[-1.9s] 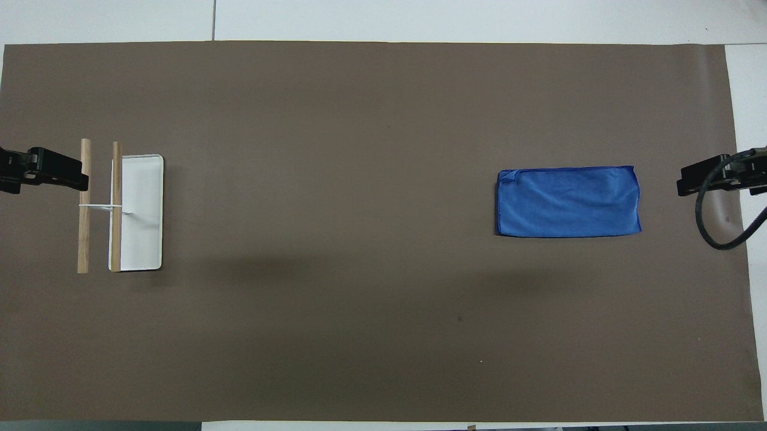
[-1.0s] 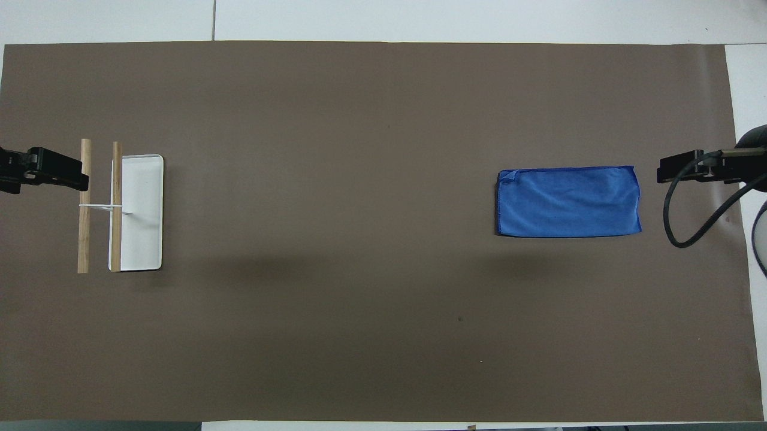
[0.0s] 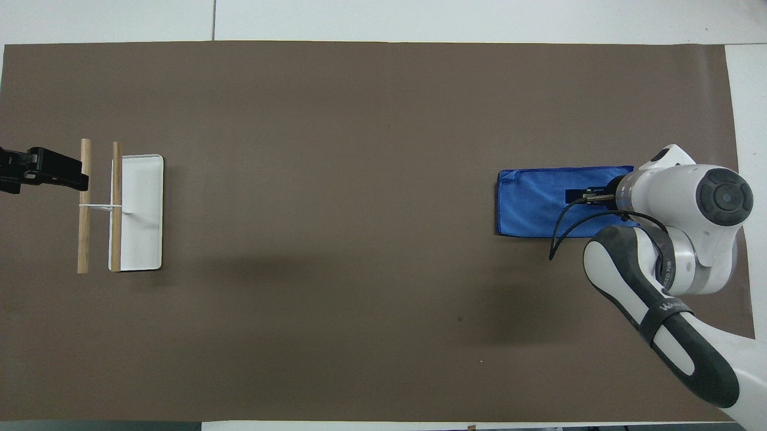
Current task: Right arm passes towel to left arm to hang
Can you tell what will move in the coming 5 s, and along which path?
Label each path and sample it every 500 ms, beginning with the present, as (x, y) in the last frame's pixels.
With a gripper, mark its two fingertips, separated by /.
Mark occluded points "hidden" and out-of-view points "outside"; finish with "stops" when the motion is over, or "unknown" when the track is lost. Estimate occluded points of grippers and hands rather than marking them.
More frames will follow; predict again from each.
blue towel: (568, 202) (569, 201) (564, 206) (570, 187) (491, 163) (414, 144) (353, 139) (316, 140) (315, 142) (312, 146) (312, 148)
robot's left gripper: (81, 183)/(17, 187) (81, 183)/(17, 187) (81, 183)/(17, 187) (81, 183)/(17, 187) (81, 183)/(17, 187) (74, 183)/(8, 186) (99, 184)/(33, 184) (104, 181)/(40, 184) (145, 161)/(97, 186) (230, 131)/(207, 181) (272, 131)/(263, 186)
robot's right gripper: (613, 194)/(570, 196) (595, 194)/(568, 195) (576, 199)/(574, 199) (590, 175)/(588, 175) (529, 143)/(527, 142) (431, 120)/(430, 118) (378, 111)/(377, 108) (341, 115)/(341, 112) (339, 117)/(338, 113) (333, 121)/(332, 118) (334, 122)/(333, 119)

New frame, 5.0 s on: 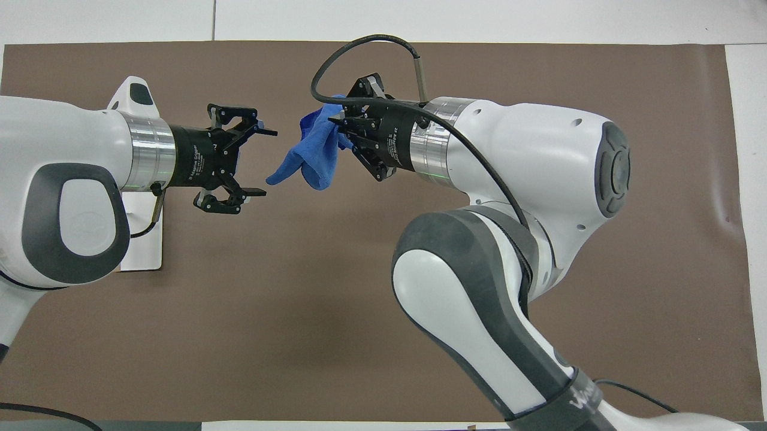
blue towel: (312, 148) (312, 148) (312, 147) (306, 146) (205, 157) (162, 168) (122, 176) (95, 180) (93, 182) (109, 185) (119, 186)
robot's left gripper: (271, 132)/(260, 187) (287, 137)/(285, 173) (280, 150)/(280, 151) (254, 139)/(254, 141) (181, 130)/(181, 131) (121, 140)/(121, 141) (43, 150)/(43, 151) outside outside outside outside
robot's right gripper: (334, 122)/(333, 119) (334, 123)/(333, 119) (335, 124)/(334, 121) (344, 129)/(339, 111) (455, 130)/(426, 90) (602, 149)/(554, 136) (726, 163)/(660, 157) (747, 185)/(678, 179) (740, 189)/(672, 184) (734, 176)/(666, 173) (731, 176)/(664, 173)

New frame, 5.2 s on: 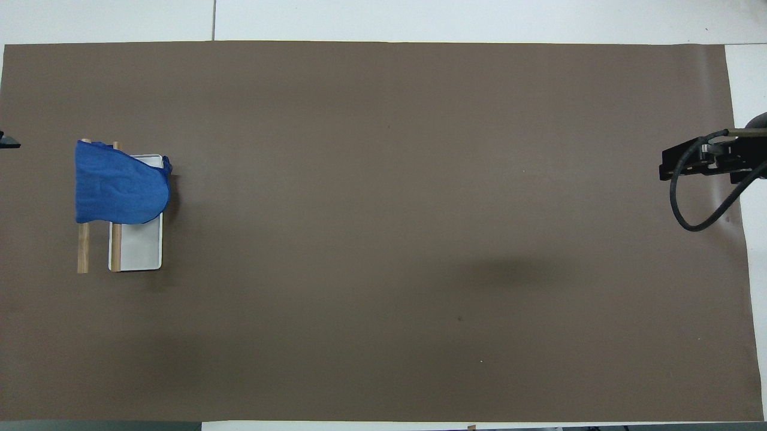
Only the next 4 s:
robot's left gripper: (10, 143)/outside (107, 130)/(64, 161) (130, 160)/(78, 178) (125, 178)/(67, 189) (122, 179)/(62, 187) (106, 185)/(46, 192) stops

